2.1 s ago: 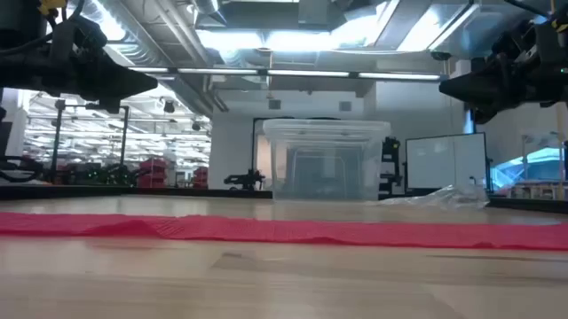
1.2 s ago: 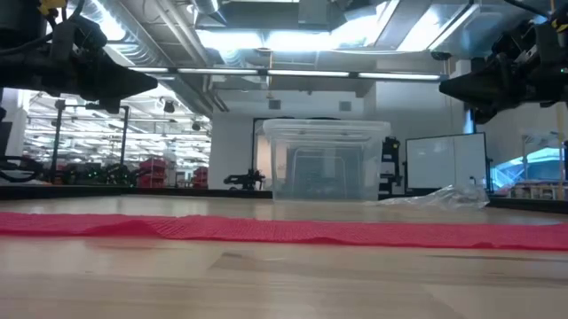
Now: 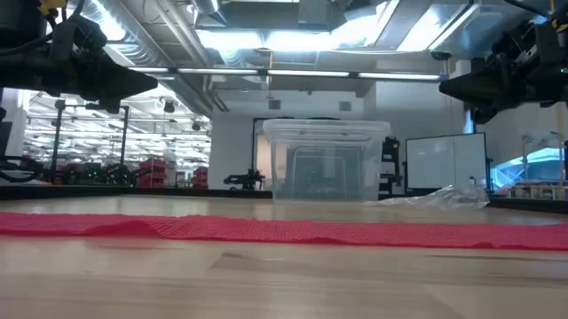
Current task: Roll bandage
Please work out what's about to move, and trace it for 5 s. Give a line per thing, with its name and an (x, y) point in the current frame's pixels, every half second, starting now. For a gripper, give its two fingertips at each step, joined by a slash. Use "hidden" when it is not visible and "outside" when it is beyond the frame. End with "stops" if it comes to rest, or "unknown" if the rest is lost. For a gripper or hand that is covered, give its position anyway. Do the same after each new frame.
robot's left gripper: (158, 89)/(158, 89) (158, 89)/(158, 89) (158, 89)/(158, 89) (158, 89)/(158, 89) (158, 89)/(158, 89) (159, 61)/(159, 61) (157, 40)/(157, 39) (182, 3)/(182, 3) outside (250, 42)/(250, 42) (251, 46)/(251, 46)
robot's right gripper: (442, 88)/(441, 90) (442, 88)/(441, 90) (442, 88)/(441, 90) (442, 88)/(441, 90) (442, 88)/(441, 90) (442, 88)/(441, 90) (442, 82)/(441, 84) (439, 34)/(438, 35) (468, 22)/(467, 23) outside outside

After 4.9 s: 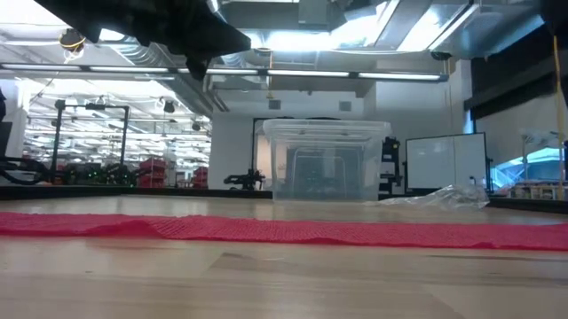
red bandage: (284, 230) (284, 230) (284, 230) (284, 230) (285, 231) (287, 231) (293, 231) (382, 222) (288, 158) (322, 175) (350, 178)
robot's left gripper: (251, 46)/(251, 45) (251, 47)/(251, 47) (251, 47)/(251, 47) (251, 47)/(251, 47) (251, 47)/(251, 47) (252, 53)/(252, 53) (254, 55)/(254, 55) outside outside outside outside
robot's right gripper: outside outside outside outside outside outside outside (530, 35)/(519, 34) outside outside (386, 20)/(380, 19)

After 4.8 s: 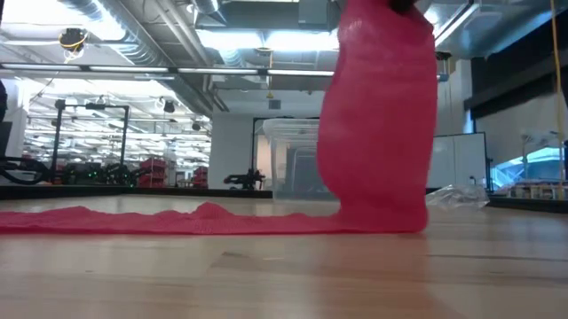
red bandage: (348, 177) (353, 178) (357, 179) (357, 179) (353, 179) (320, 170) (236, 152) (238, 157) (265, 169) (266, 168) (271, 163)
robot's left gripper: outside outside (353, 4)/outside (354, 8)/(354, 3) (357, 25)/(357, 23) outside outside outside outside outside outside
robot's right gripper: (389, 15)/(384, 15) (385, 20)/(379, 18) (388, 23)/(381, 22) (383, 22)/(376, 22) (382, 21)/(375, 22) outside outside outside/(398, 4) outside/(373, 1) (351, 8)/(351, 18) (354, 37)/(354, 37)

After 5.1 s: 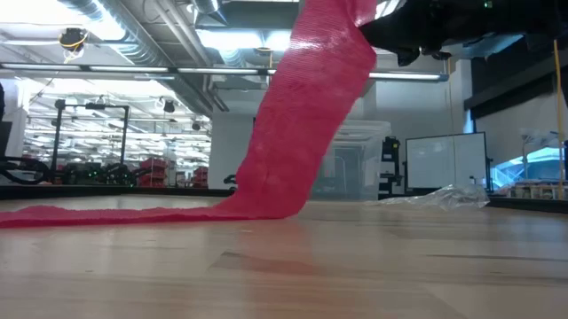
red bandage: (272, 161) (273, 166) (268, 166) (267, 166) (258, 162) (263, 159) (259, 150) (266, 140) (331, 131) (353, 131) (345, 132)
robot's right gripper: (354, 38)/(354, 38) outside (408, 26)/(399, 40) (384, 39)/(376, 57) (352, 61)/(348, 75) (338, 51)/(332, 67) (327, 62)/(329, 78) (322, 72)/(323, 73) outside (399, 81)/(396, 85) outside/(409, 21)

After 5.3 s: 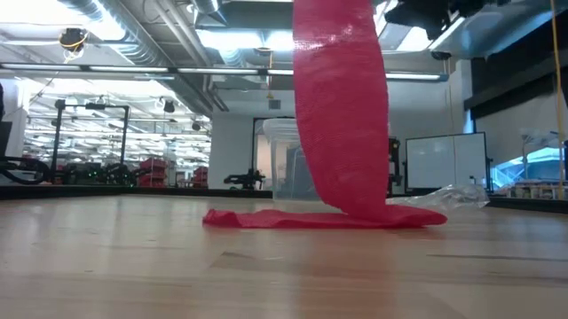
red bandage: (342, 131) (343, 131) (345, 131) (346, 131) (352, 130) (376, 126) (393, 108) (361, 45) (373, 18) (426, 30) (429, 37)
robot's left gripper: outside outside outside outside outside outside outside outside (304, 26)/(303, 27) (297, 14)/(296, 14) outside
robot's right gripper: outside/(385, 17) outside/(371, 21) (385, 7)/(374, 31) (349, 21)/(346, 41) (345, 33)/(342, 46) outside outside outside outside outside outside

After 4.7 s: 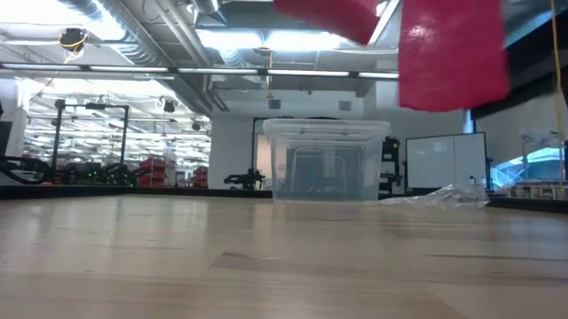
red bandage: (426, 37) (431, 37) (427, 53) (368, 55) (340, 57) (353, 60) (363, 72) (369, 86) (372, 93) (373, 89) (356, 102)
robot's right gripper: outside outside outside (336, 43)/(336, 43) (335, 71)/(334, 72) (352, 4)/(349, 28) outside outside outside outside outside

